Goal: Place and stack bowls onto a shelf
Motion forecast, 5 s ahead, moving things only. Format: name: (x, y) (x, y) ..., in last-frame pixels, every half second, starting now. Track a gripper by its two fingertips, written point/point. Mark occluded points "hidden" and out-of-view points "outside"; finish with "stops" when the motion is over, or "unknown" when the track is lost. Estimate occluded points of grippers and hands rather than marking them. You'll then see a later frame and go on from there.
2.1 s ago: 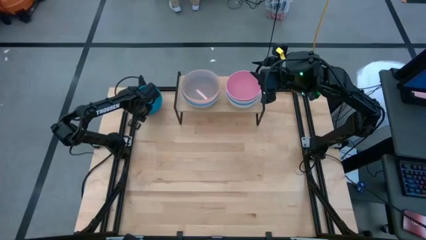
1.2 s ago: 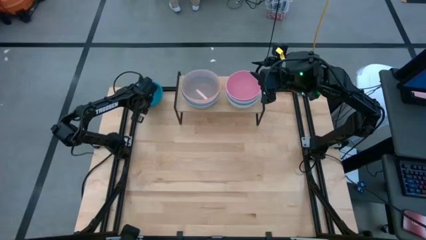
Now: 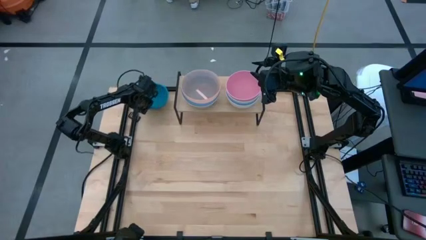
teal bowl: (154, 96) (149, 86) (145, 82) (146, 84) (154, 79) (171, 64) (186, 73) (194, 81) (197, 83) (199, 85) (200, 86)
robot's left gripper: (147, 109)/(148, 107) (145, 99)/(145, 99) (132, 87)/(132, 87) (136, 82)/(137, 82) (143, 74)/(143, 74) (160, 52)/(160, 53) (176, 60)/(176, 61) (186, 69)/(187, 70) (188, 70)/(189, 73) (167, 63)/(169, 67) (128, 68)/(131, 72)
robot's right gripper: (252, 72)/(253, 63) (253, 73)/(254, 65) (254, 71)/(256, 62) (255, 68)/(258, 60) (255, 68)/(258, 60) (255, 68)/(258, 60) (255, 68)/(258, 60) (255, 68)/(258, 61) (255, 69)/(258, 61) (260, 66)/(263, 58) (285, 67)/(290, 59)

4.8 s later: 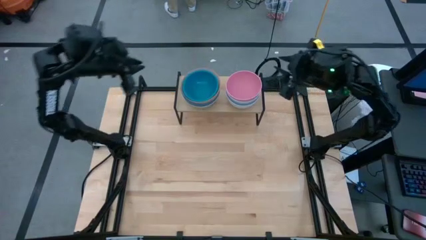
robot's left gripper: (145, 63)/(147, 67) (106, 72)/(108, 76) (64, 86)/(67, 91) (38, 99)/(41, 104) (28, 106)/(31, 111) (34, 112)/(37, 117) (46, 110)/(48, 115) (46, 112)/(49, 117) (47, 112)/(49, 118) (49, 117)/(51, 123) (66, 116)/(67, 121)
robot's right gripper: (273, 66)/(277, 58) (301, 66)/(306, 58) (322, 68)/(327, 61) (334, 74)/(340, 67) (335, 88)/(339, 81) (321, 96)/(325, 89) (300, 104)/(304, 97) (283, 110)/(286, 105) (274, 116)/(277, 111) (271, 118)/(274, 113) (269, 119)/(272, 115)

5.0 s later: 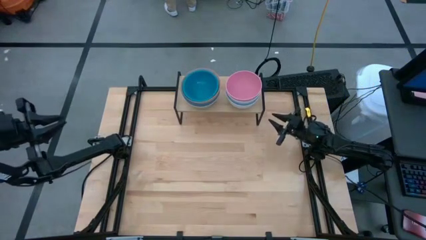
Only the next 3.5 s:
robot's left gripper: (66, 116)/(67, 121) (96, 114)/(96, 119) (130, 109)/(130, 114) (137, 119)/(138, 124) (154, 115)/(155, 119) (162, 116)/(163, 120) stops

